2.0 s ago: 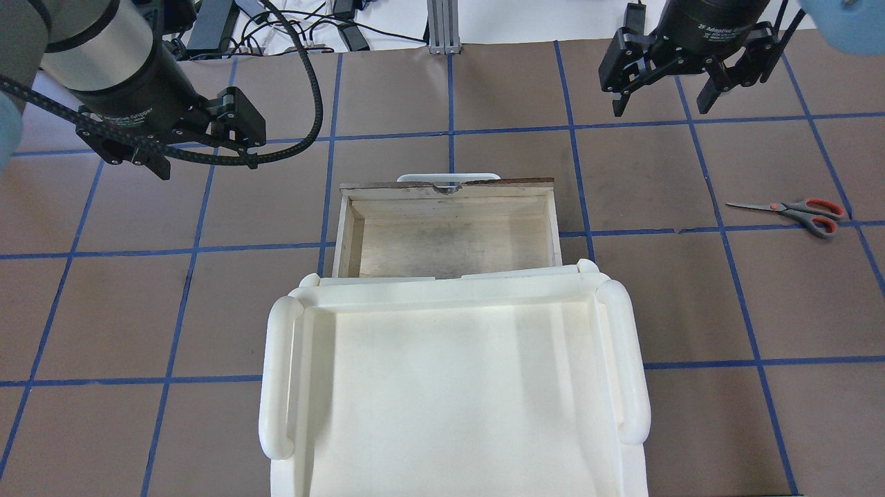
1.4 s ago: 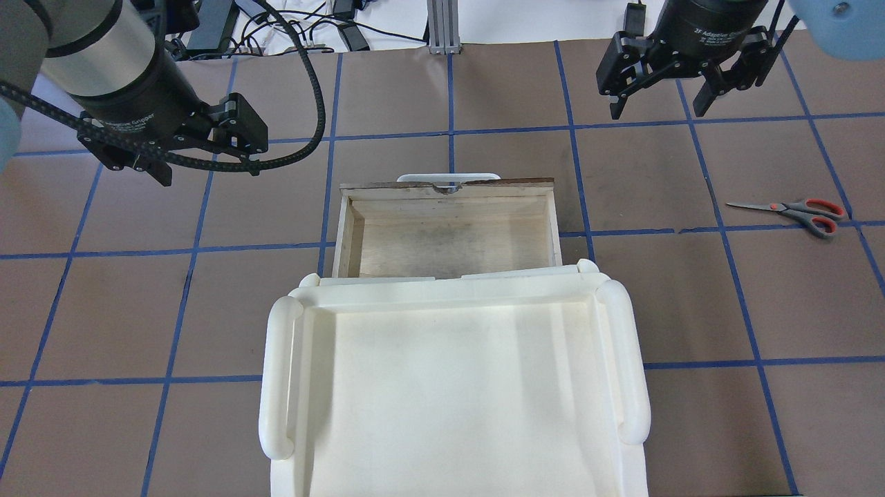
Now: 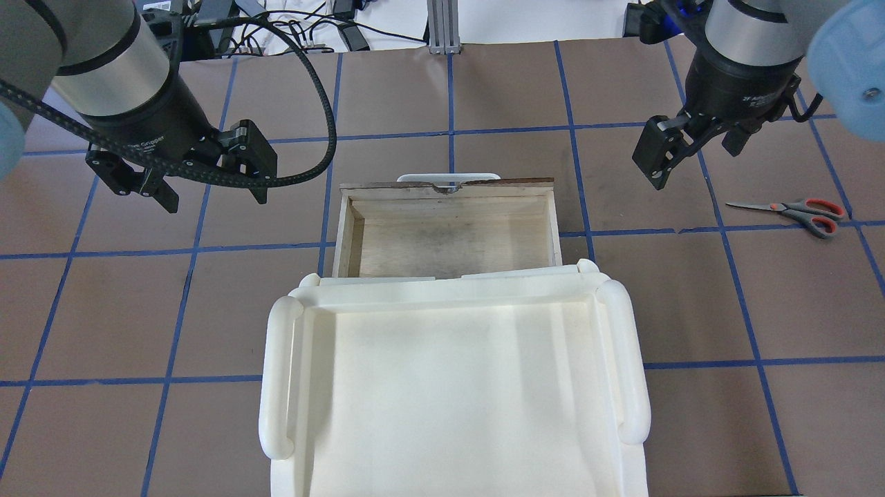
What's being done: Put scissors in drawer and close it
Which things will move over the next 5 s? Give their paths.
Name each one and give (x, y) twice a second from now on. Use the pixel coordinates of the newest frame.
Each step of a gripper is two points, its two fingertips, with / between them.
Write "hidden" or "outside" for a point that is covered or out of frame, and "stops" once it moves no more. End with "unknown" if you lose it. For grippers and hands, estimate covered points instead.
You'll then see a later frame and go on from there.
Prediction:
robot's left gripper: (180, 206)/(261, 197) (178, 201)/(259, 190) (176, 192)/(258, 181) (175, 153)/(256, 142) (191, 166)/(270, 154) (184, 169)/(264, 156) (177, 169)/(257, 154) (184, 177)/(263, 163) (186, 181)/(266, 166) stops
robot's right gripper: (657, 181)/(726, 151) (688, 184)/(741, 141) (758, 178)/(778, 130) (799, 188)/(789, 143) (816, 201)/(803, 159) (807, 225)/(793, 183) (799, 223)/(784, 182) (801, 222)/(785, 182) (798, 223)/(784, 188) (799, 219)/(790, 196) (803, 222)/(797, 206)

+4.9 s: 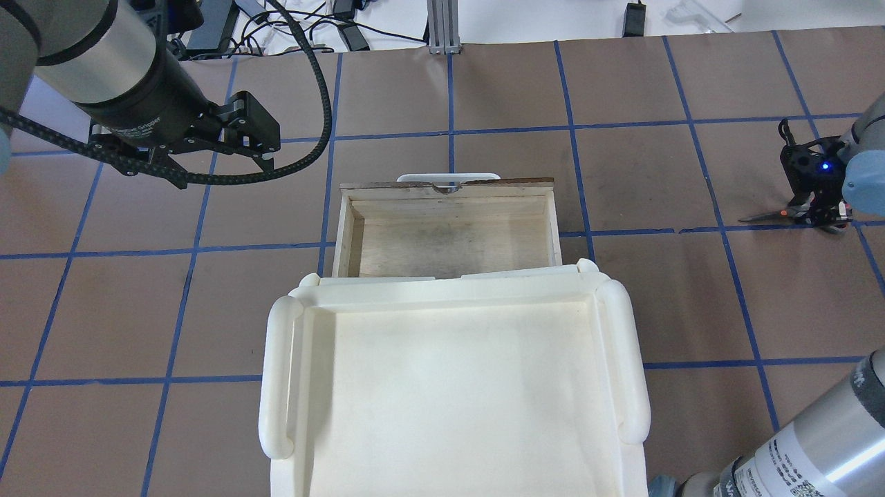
grey and orange scissors: (802, 213) (806, 206) (812, 174) (782, 151) (707, 148) (606, 158) (532, 174) (501, 200) (469, 226) (456, 239) (457, 244)
robot's left gripper: (189, 182)/(268, 168) (194, 184)/(272, 169) (196, 185)/(273, 170) (198, 185)/(275, 170) (201, 185)/(277, 171) (204, 185)/(279, 171) (205, 161)/(279, 145) (206, 163)/(280, 147) (203, 169)/(279, 153) (205, 170)/(281, 155) (203, 177)/(280, 161)
robot's right gripper: (802, 221)/(796, 205) (809, 212)/(803, 197) (811, 179)/(807, 163) (782, 151)/(781, 134) (709, 138)/(712, 120) (597, 150)/(605, 132) (499, 191)/(506, 172) (456, 228)/(458, 209) (452, 239)/(452, 220) (455, 249)/(456, 230) (456, 252)/(456, 234)

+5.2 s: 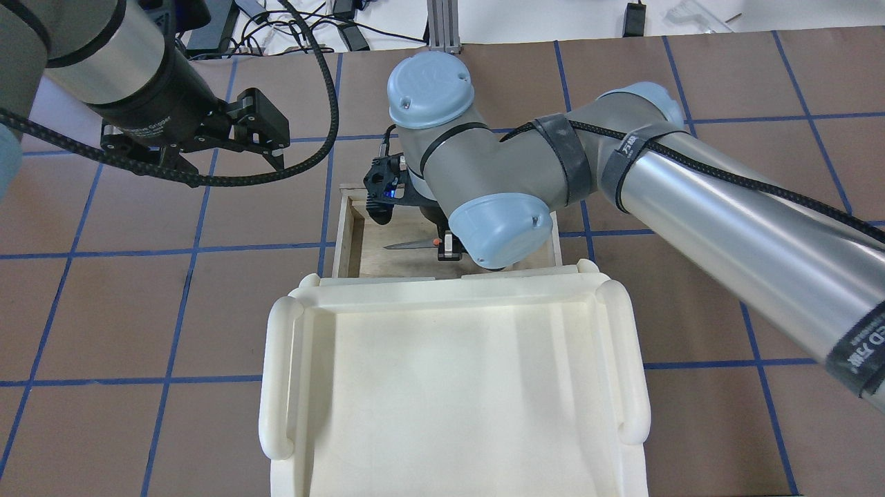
robot's left gripper: (200, 180)/(278, 164) (194, 186)/(273, 170) (193, 193)/(272, 177) (192, 196)/(271, 181) (195, 196)/(274, 179) (210, 202)/(284, 175) (256, 203)/(314, 155) (339, 201)/(380, 150) (355, 192)/(397, 144) (376, 149)/(421, 110) (395, 134)/(447, 112)
robot's right gripper: (456, 254)/(457, 236) (453, 257)/(454, 234) (453, 243)/(458, 193) (488, 191)/(503, 139) (561, 154)/(594, 108) (613, 131)/(669, 99) (633, 125)/(698, 100) (627, 116)/(698, 101) (628, 117)/(703, 110) stops

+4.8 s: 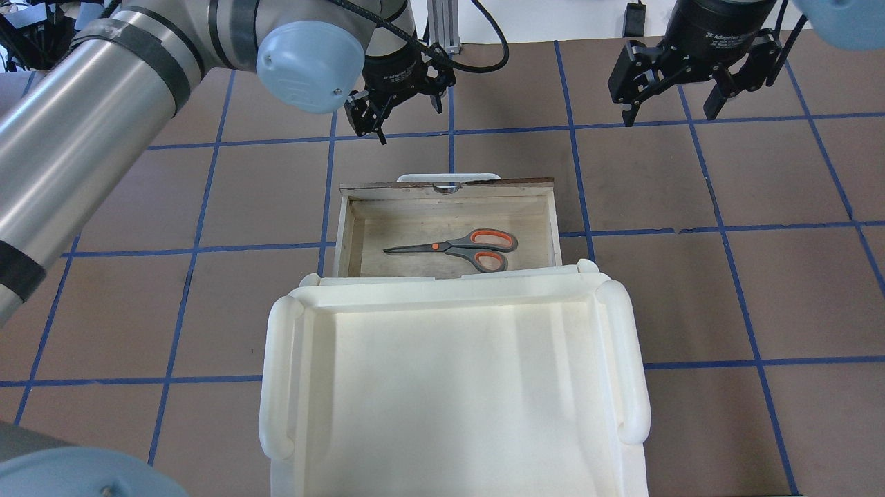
grey and orange scissors: (459, 250) (459, 250) (459, 250) (459, 250) (459, 250) (458, 251) (455, 256) (456, 272) hidden hidden hidden
wooden drawer with white handle: (448, 235) (448, 235) (448, 235) (448, 235) (448, 235) (447, 236) (444, 241) (444, 256) (445, 279) (445, 299) (445, 305)
robot's left gripper: (384, 137)/(434, 108) (404, 145)/(456, 132) (412, 166)/(461, 162) (410, 174)/(458, 170) (413, 185)/(461, 179) (413, 196)/(461, 189) (415, 205)/(464, 197) (423, 210)/(474, 201) (424, 221)/(478, 212) (422, 235)/(478, 226) (422, 235)/(479, 226)

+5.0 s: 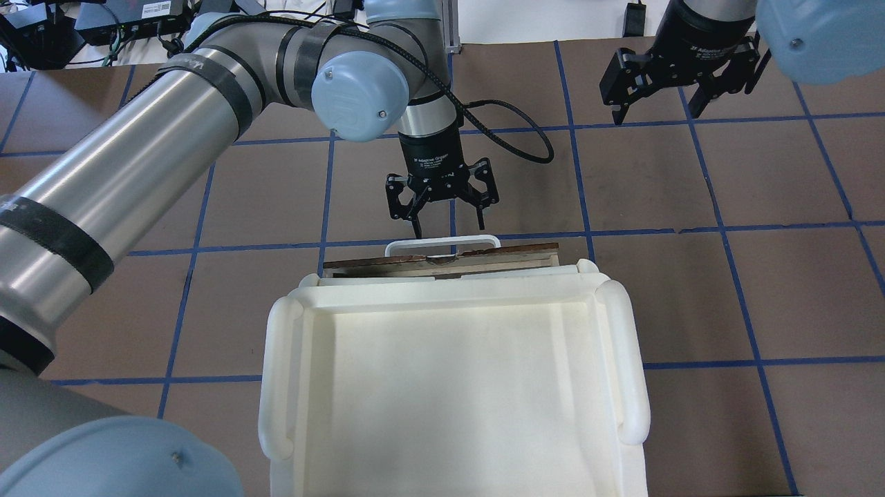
wooden drawer with white handle: (445, 305) (445, 318) (447, 331) stops
robot's left gripper: (422, 236)/(479, 226) (419, 250)/(477, 241) (413, 262)/(472, 255) (415, 266)/(474, 260) (421, 273)/(481, 268) (418, 267)/(478, 261) (384, 200)/(445, 193) (300, 133)/(369, 126) (253, 128)/(325, 122) (242, 131)/(316, 125) (241, 131)/(315, 124)
robot's right gripper: (619, 119)/(689, 112) (611, 125)/(680, 120) (612, 118)/(682, 113) (607, 110)/(678, 106) (605, 111)/(675, 108) (601, 113)/(671, 110) (600, 115)/(669, 112) (602, 112)/(671, 109) (600, 111)/(669, 108) (605, 105)/(675, 102) (608, 110)/(678, 107)

